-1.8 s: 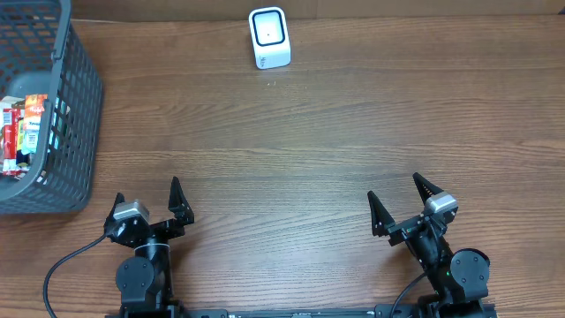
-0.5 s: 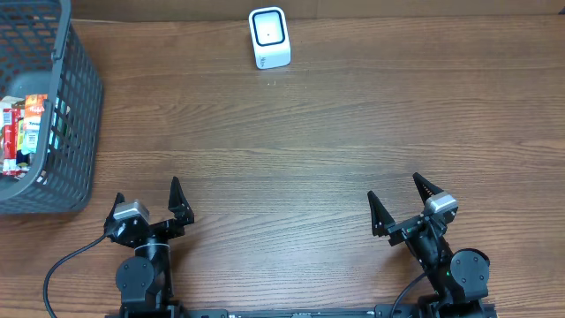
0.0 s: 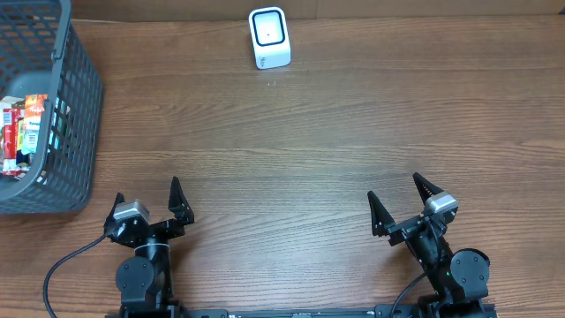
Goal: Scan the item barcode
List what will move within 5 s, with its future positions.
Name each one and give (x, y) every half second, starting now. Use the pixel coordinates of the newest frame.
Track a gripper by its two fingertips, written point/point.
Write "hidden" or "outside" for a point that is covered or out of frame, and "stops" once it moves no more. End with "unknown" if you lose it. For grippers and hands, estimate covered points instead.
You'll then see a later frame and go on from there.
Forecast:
robot's left gripper: (122, 195)/(166, 180) (122, 195)/(166, 180) (122, 195)/(166, 180) (121, 195)/(166, 180) (127, 197)/(171, 184) (91, 197)/(149, 186) (87, 148)/(155, 145) (64, 62)/(130, 54) outside outside/(16, 99) (5, 127)/(47, 114)

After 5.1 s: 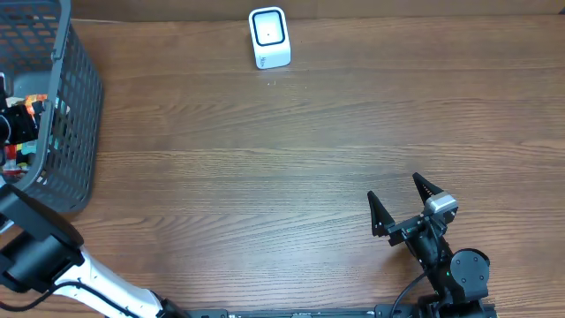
orange tissue pack: (34, 107) (36, 104) (36, 102) (5, 77) hidden (83, 46) hidden hidden hidden hidden hidden
teal wipes packet: (39, 130) (39, 130) (39, 130) (18, 95) hidden (104, 70) (229, 105) (353, 140) (368, 152) (377, 159) (376, 158)
robot's left gripper: (9, 130)/(51, 117) (40, 133)/(69, 126) (42, 130)/(63, 126) (8, 107)/(32, 101) outside (98, 76)/(124, 66) (251, 97)/(276, 98) (335, 137)/(357, 141) (362, 158)/(382, 164) (353, 154)/(391, 166) (361, 139)/(402, 152)

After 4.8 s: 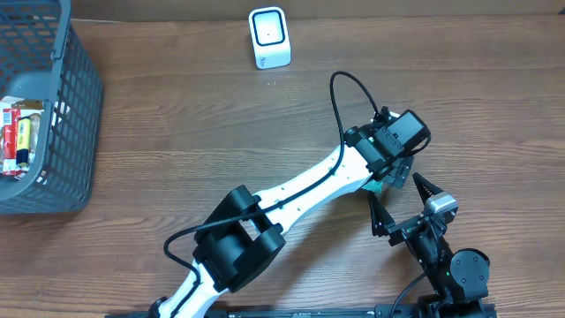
robot's left gripper: (354, 150)/(395, 164) (361, 140)/(396, 152) (360, 142)/(388, 151) (363, 151)/(383, 158) (361, 147)/(374, 151) (306, 131)/(320, 132) (291, 154)/(304, 156) (275, 159)/(307, 162) (315, 121)/(354, 137) (348, 132)/(386, 155) (357, 138)/(391, 156)

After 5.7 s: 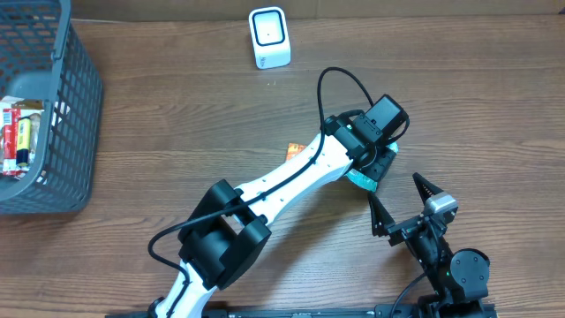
teal wipes packet: (371, 158) (369, 157) (355, 160) (334, 165) (321, 169) (321, 169) (321, 169) (321, 169) (324, 169) stops
robot's left gripper: (361, 151)/(382, 163) (364, 153)/(379, 161) (341, 131)/(357, 136) (319, 141)/(335, 144) (313, 156)/(336, 159) (278, 129)/(298, 129) (254, 146)/(271, 147) (260, 169)/(278, 170) (256, 172)/(277, 174) (102, 15)/(164, 9) outside

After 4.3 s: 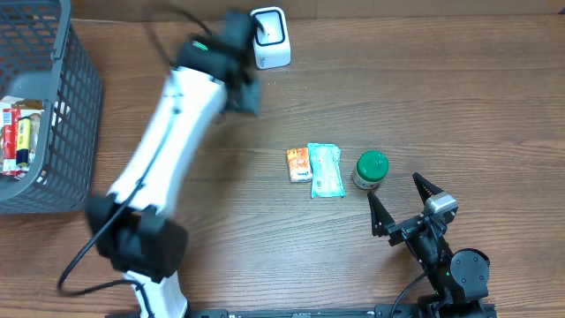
beige and brown snack pouch: (19, 139) (19, 139) (19, 139) (19, 139) (22, 138) (33, 136) (39, 134) (41, 134) (41, 135) (41, 136) (36, 129)
red stick packet: (10, 141) (10, 141) (10, 141) (11, 141) (14, 140) (22, 138) (28, 136) (33, 140) stops
yellow highlighter: (23, 143) (23, 143) (23, 143) hidden hidden hidden (37, 139) (41, 139) (41, 139) hidden hidden
robot's left gripper: (217, 98)/(244, 99) outside outside outside/(28, 135) (6, 155)/(42, 140) (11, 154)/(49, 133) (18, 145)/(53, 128) outside/(27, 108) (1, 130)/(42, 112) (23, 145)/(62, 130) (40, 141)/(47, 138)

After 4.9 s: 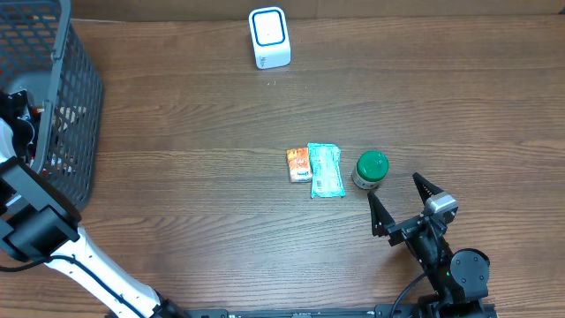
beige and brown snack pouch: (41, 137) (16, 96) (35, 70) (160, 99) (243, 146) (257, 166) (253, 167) stops
red stick packet: (37, 140) hidden (51, 85) (140, 107) (230, 153) (250, 174) stops
robot's left gripper: (40, 140)/(48, 137) outside/(4, 101) outside (154, 84)/(162, 81) (247, 150)/(253, 149) (240, 170)/(260, 162) (228, 160)/(261, 152) (170, 103)/(213, 87) (123, 111)/(164, 87) stops

